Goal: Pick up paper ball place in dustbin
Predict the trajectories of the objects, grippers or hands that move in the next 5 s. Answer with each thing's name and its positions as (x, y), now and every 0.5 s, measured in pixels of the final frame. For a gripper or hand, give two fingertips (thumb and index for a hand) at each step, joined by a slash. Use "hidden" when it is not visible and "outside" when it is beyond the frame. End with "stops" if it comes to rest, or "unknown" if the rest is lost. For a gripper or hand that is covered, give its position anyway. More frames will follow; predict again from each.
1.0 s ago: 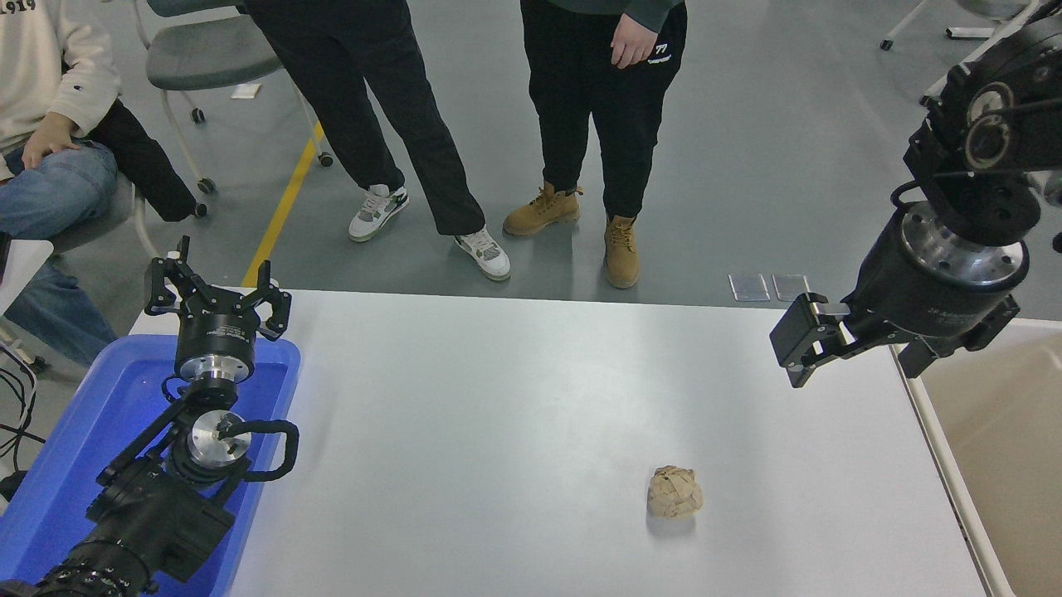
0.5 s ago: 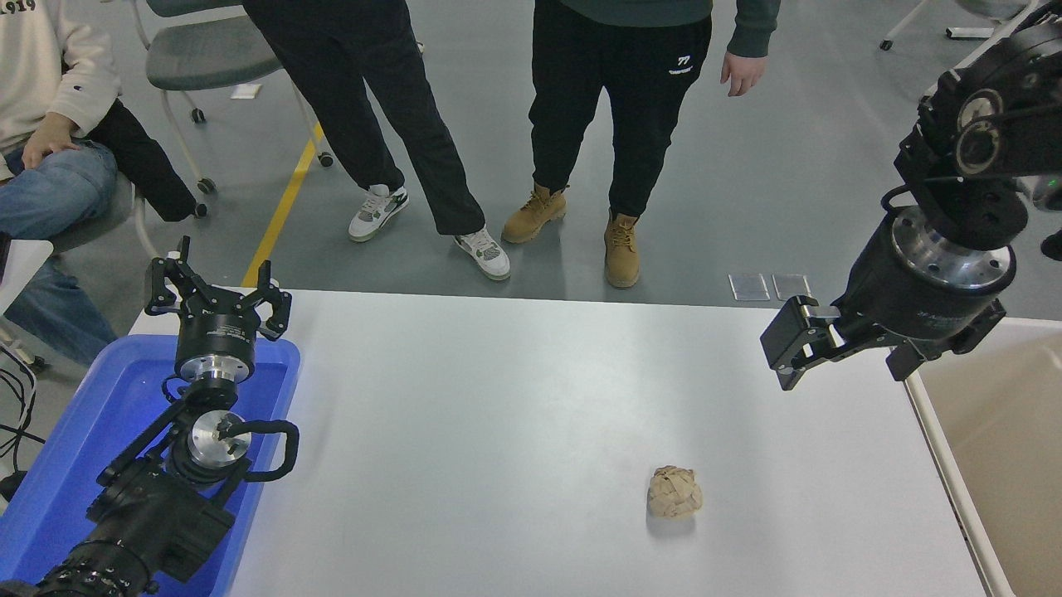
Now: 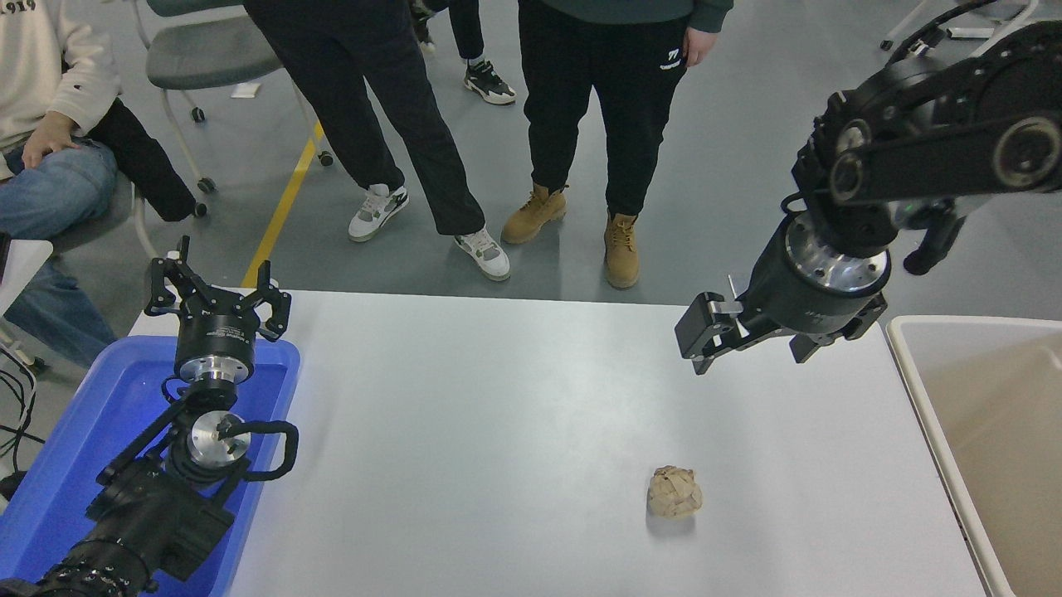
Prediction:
crumpled brown paper ball: (674, 493) (674, 493) (674, 493) (674, 493) (674, 493) (674, 493) (679, 491) (712, 457) (800, 356) (895, 258) (1017, 177)
robot's right gripper: (695, 368)/(785, 358) (634, 404)/(710, 400) (640, 441)/(708, 438) (649, 478)/(715, 474) (652, 482)/(716, 479) (669, 488)/(682, 487) (676, 487)/(676, 487) (709, 436)/(709, 436) (797, 336)/(797, 336) (884, 232)/(884, 232) outside

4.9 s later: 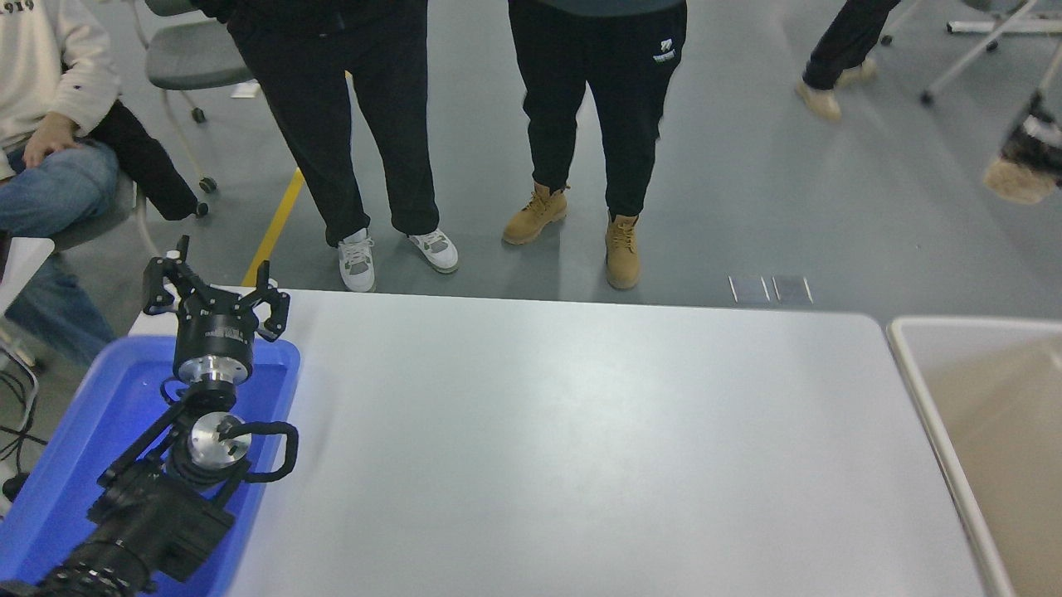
crumpled brown paper ball: (1017, 177) hidden hidden (1040, 431) (1017, 447) hidden hidden hidden hidden hidden hidden
seated person's hand: (32, 146)/(27, 168) (32, 146)/(27, 168) (30, 142)/(27, 163) (22, 120)/(32, 139) outside outside outside outside outside outside outside
robot's right gripper: (1031, 157)/(1031, 157) outside outside outside (1058, 415)/(1051, 482) (1055, 411)/(1049, 477) (1023, 311)/(1025, 377) (889, 223)/(883, 288) (766, 176)/(733, 238) (734, 196)/(688, 248) (770, 230)/(716, 274)

